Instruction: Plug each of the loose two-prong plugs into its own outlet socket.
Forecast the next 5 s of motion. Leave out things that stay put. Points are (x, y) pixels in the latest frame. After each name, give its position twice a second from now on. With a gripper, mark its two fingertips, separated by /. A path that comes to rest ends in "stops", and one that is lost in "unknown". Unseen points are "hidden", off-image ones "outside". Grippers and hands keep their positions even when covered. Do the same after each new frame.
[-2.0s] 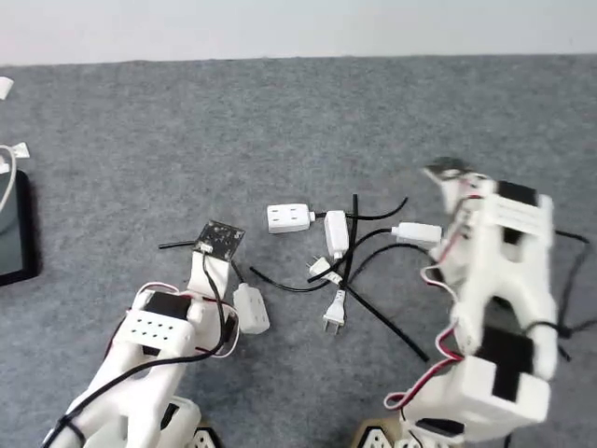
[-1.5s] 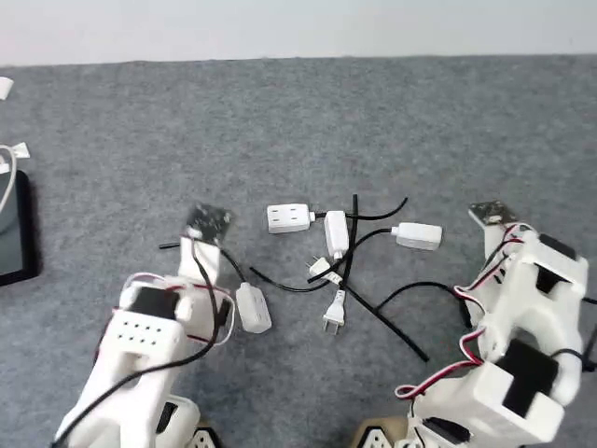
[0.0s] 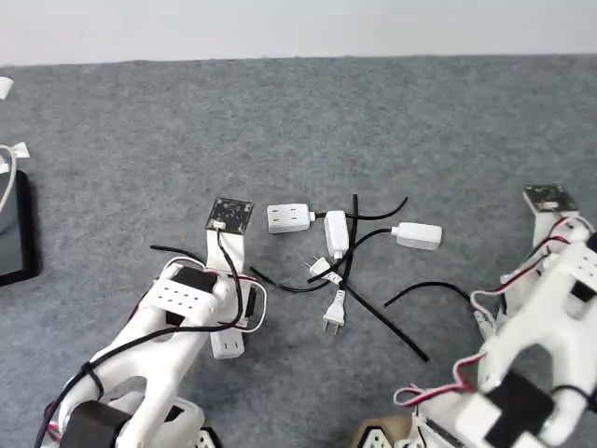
white two-prong plug with black cord: (455, 304) (455, 304) (455, 304) (455, 304) (455, 304) (497, 307) (507, 302) (519, 299) (528, 298) stops
left gripper: (229, 301)/(243, 303) (214, 310)/(229, 314) (214, 323)/(230, 328) (214, 310)/(229, 314) stops
right gripper: (507, 301)/(522, 299) (492, 314)/(508, 311) (490, 315)/(505, 312) (489, 315)/(505, 312) (472, 319)/(488, 313) (499, 317)/(512, 312) (512, 307)/(525, 301) (518, 302)/(530, 297) (518, 298)/(530, 293) (514, 297)/(526, 292) (511, 302)/(524, 296)

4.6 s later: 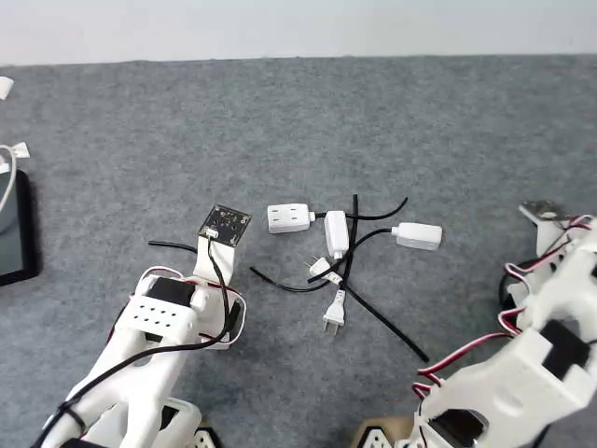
white two-prong plug with black cord: (530, 296) (532, 299) (535, 301) (537, 301) (537, 299) (538, 299) (542, 299) (543, 298) (541, 298) (537, 297) (530, 298)
right gripper: (512, 300)/(524, 294) (511, 302)/(523, 297) (515, 309)/(528, 304) (518, 310)/(531, 305) (507, 305)/(521, 301) (501, 308)/(514, 304) (513, 310)/(526, 307) (525, 311)/(538, 308) (513, 308)/(526, 305) (504, 302)/(517, 300) (495, 303)/(508, 300)

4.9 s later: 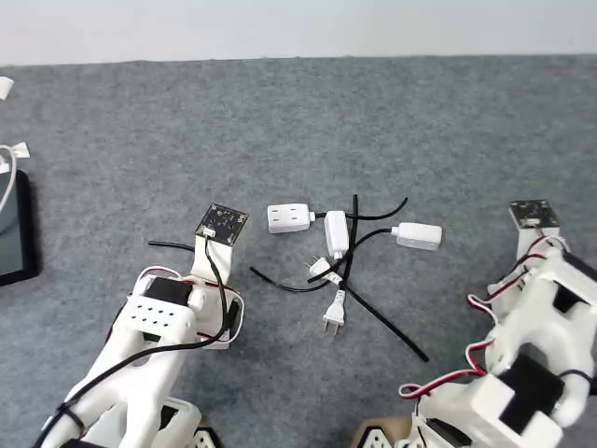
white outlet socket with black cord: (208, 308) (208, 308) (208, 308) (205, 307) (191, 303) (194, 303) stops
left gripper: (213, 310)/(229, 315) (213, 310)/(229, 315) (213, 310)/(229, 315) (209, 308)/(224, 313) (192, 296)/(204, 302) (190, 292)/(202, 300) (182, 301)/(194, 310) (194, 315)/(204, 324) (205, 329)/(214, 339) (202, 327)/(213, 337) (195, 321)/(207, 330)
right gripper: (495, 302)/(508, 300) (493, 303)/(506, 300) (492, 304)/(505, 301) (485, 302)/(498, 299) (459, 284)/(471, 279) (438, 287)/(451, 283) (375, 294)/(384, 283) (338, 307)/(347, 295) (302, 320)/(309, 308) (288, 314)/(295, 301) (285, 317)/(292, 305)

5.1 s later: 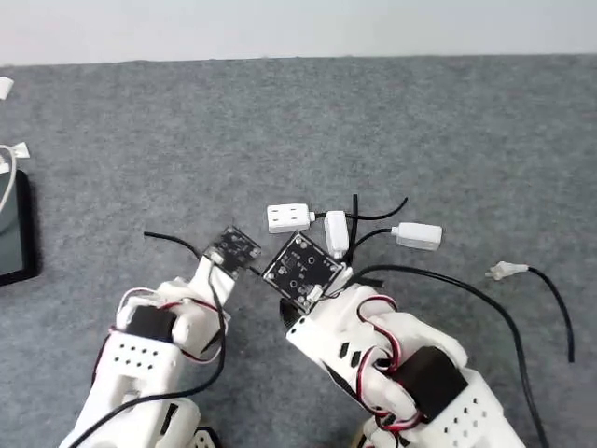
white outlet socket with black cord: (198, 302) (198, 302) (198, 302) (198, 302) (202, 304) (204, 304) (199, 301) (194, 299) (194, 299) (197, 300) (210, 296)
left gripper: (194, 320)/(206, 329) (224, 333)/(233, 343) (183, 318)/(196, 323) (173, 332)/(188, 336) (180, 328)/(200, 333) (194, 324)/(236, 334) (193, 313)/(246, 324) (188, 309)/(242, 320) (184, 315)/(236, 326) (185, 318)/(226, 327) (197, 311)/(232, 317)
right gripper: (285, 319)/(291, 307) (284, 321)/(290, 309) (270, 292)/(277, 279) (236, 293)/(243, 280) (289, 267)/(295, 255) (330, 253)/(336, 240) (335, 253)/(340, 241) (334, 253)/(340, 241) (331, 254)/(336, 241) stops

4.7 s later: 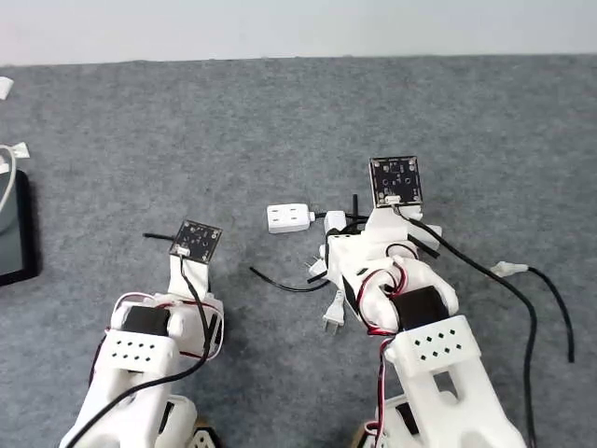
white outlet socket with black cord: (200, 301) (217, 292) (234, 282) (242, 255) (242, 255) (242, 256) (242, 256) (242, 256) (242, 255) (240, 254) (237, 251)
left gripper: (186, 318)/(221, 326) (204, 306)/(238, 311) (222, 293)/(256, 297) (236, 261)/(269, 262) (222, 262)/(285, 263) (173, 284)/(253, 278) (146, 294)/(205, 286) (132, 298)/(166, 290) stops
right gripper: (329, 254)/(335, 242) (329, 254)/(334, 242) (328, 254)/(334, 242) (328, 254)/(334, 242) (328, 254)/(334, 242) (293, 264)/(298, 249) (265, 269)/(268, 251) (249, 271)/(249, 250) (253, 268)/(253, 247) (254, 267)/(254, 248) (251, 272)/(254, 256)

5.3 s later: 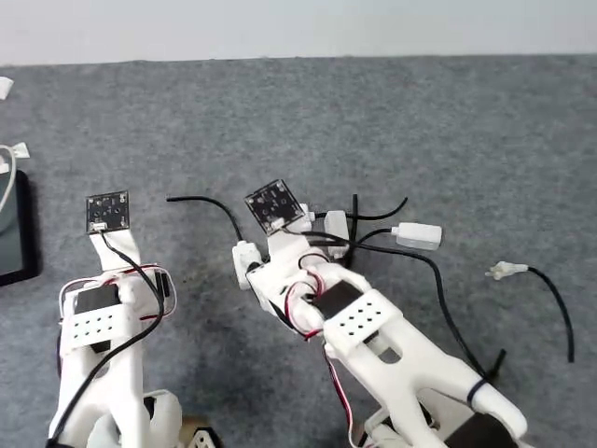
white outlet socket with black cord: (236, 250) (242, 247) (242, 246) (236, 249) (230, 251) (229, 252) stops
right gripper: (251, 276)/(256, 264) (261, 265)/(266, 253) (264, 264)/(271, 252) (259, 268)/(266, 257) (252, 267)/(259, 256) (252, 268)/(260, 257) (251, 274)/(259, 262) (250, 279)/(257, 268) (251, 275)/(258, 264) stops

